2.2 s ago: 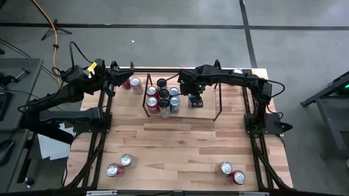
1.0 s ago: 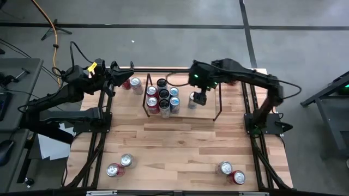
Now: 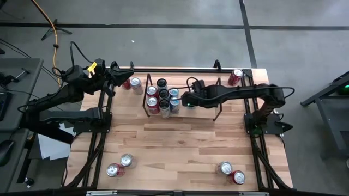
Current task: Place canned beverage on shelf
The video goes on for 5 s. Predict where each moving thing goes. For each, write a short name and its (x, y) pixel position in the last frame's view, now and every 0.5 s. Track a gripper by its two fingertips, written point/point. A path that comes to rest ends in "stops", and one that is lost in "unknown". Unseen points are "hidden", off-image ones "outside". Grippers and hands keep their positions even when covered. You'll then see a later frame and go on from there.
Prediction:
slim blue and silver can: (191, 101) (189, 100) (184, 88) (178, 85) (174, 85) (173, 86) stops
robot's left gripper: (134, 71)/(134, 71) (134, 71)/(134, 71) (134, 71)/(134, 71) (134, 71)/(134, 71) (134, 70)/(134, 70) (134, 70)/(133, 70) (134, 70)/(134, 70) (132, 70)/(132, 71) (139, 80)/(139, 80) (142, 91)/(142, 91) (142, 91)/(142, 91)
robot's right gripper: (189, 95)/(200, 93) (190, 98)/(199, 96) (187, 82)/(194, 78) (176, 81)/(182, 77) (171, 84)/(177, 80) (170, 86)/(177, 81) (169, 87)/(177, 81) (178, 82)/(183, 72) (181, 90)/(185, 85) (179, 91)/(180, 89) (179, 91)/(180, 89)

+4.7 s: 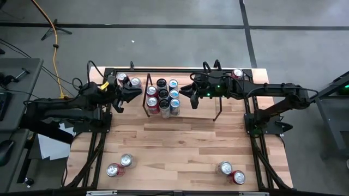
robot's left gripper: (142, 91)/(142, 91) (142, 88)/(142, 88) (142, 82)/(141, 88) stops
robot's right gripper: (179, 91)/(180, 89) (179, 91)/(180, 89) (180, 92)/(181, 90) (180, 91)/(181, 88) (182, 85)/(188, 79) (193, 81)/(201, 75) (195, 104)/(201, 96) (216, 157)/(224, 147) (222, 174)/(231, 162) stops

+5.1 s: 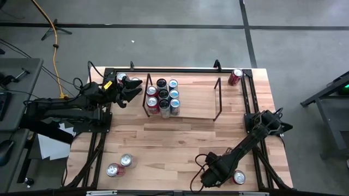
robot's right gripper: (223, 173)/(229, 163) (207, 149)/(209, 137) (200, 110)/(203, 98) (212, 109)/(213, 99) (209, 111)/(210, 101) (207, 114)/(209, 100) (206, 111)/(207, 97) (202, 106)/(212, 97) (200, 105)/(213, 100) (199, 108)/(213, 104) (200, 109)/(212, 105)

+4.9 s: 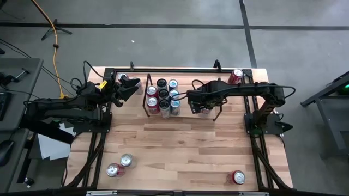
silver soda can with red lettering: (205, 109) (203, 107) (195, 100) (186, 103) (184, 105) stops
robot's right gripper: (200, 109)/(212, 105) (199, 109)/(208, 105) (191, 103)/(199, 96) (185, 105)/(189, 96) (185, 106)/(189, 97) (183, 108)/(187, 98) stops

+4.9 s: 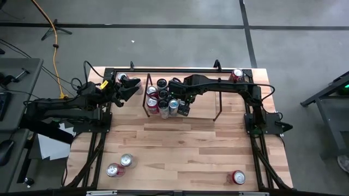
robot's left gripper: (141, 81)/(139, 87) (141, 81)/(139, 87) (141, 81)/(139, 87) (141, 80)/(139, 87) (141, 80)/(140, 87) (143, 83)/(143, 90) (144, 83)/(144, 91) (142, 83)/(144, 90) (132, 77)/(138, 81) (132, 78)/(137, 83) (132, 71)/(137, 76)
robot's right gripper: (183, 108)/(187, 98) (182, 110)/(187, 97) (188, 109)/(192, 96) (197, 92)/(203, 79) (199, 88)/(207, 79) (196, 89)/(202, 79) (193, 91)/(199, 81) (193, 91)/(200, 81) (193, 91)/(200, 82) stops

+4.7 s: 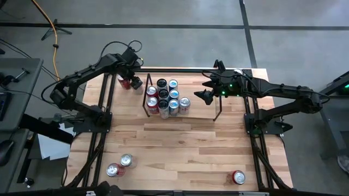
silver soda can with red lettering: (137, 86) (137, 86) (137, 86) (137, 86) (137, 86) (137, 81) (136, 58) (161, 68) (185, 78) (190, 83) (192, 87)
robot's left gripper: (133, 78)/(138, 83) (131, 69)/(136, 75) (131, 68)/(137, 76) (133, 72)/(138, 80) (132, 80)/(137, 88) (133, 79)/(135, 86) (129, 53)/(135, 59) (157, 56)/(162, 63) (178, 73)/(181, 80) (183, 78)/(187, 85) (186, 82)/(189, 89)
robot's right gripper: (194, 92)/(202, 84) (194, 92)/(202, 84) (193, 93)/(200, 85) (191, 95)/(199, 87) (191, 95)/(199, 87) (191, 95)/(199, 87) (191, 95)/(199, 87) (194, 88)/(201, 80) (200, 87)/(206, 78) (207, 92)/(217, 84) (204, 93)/(214, 85)

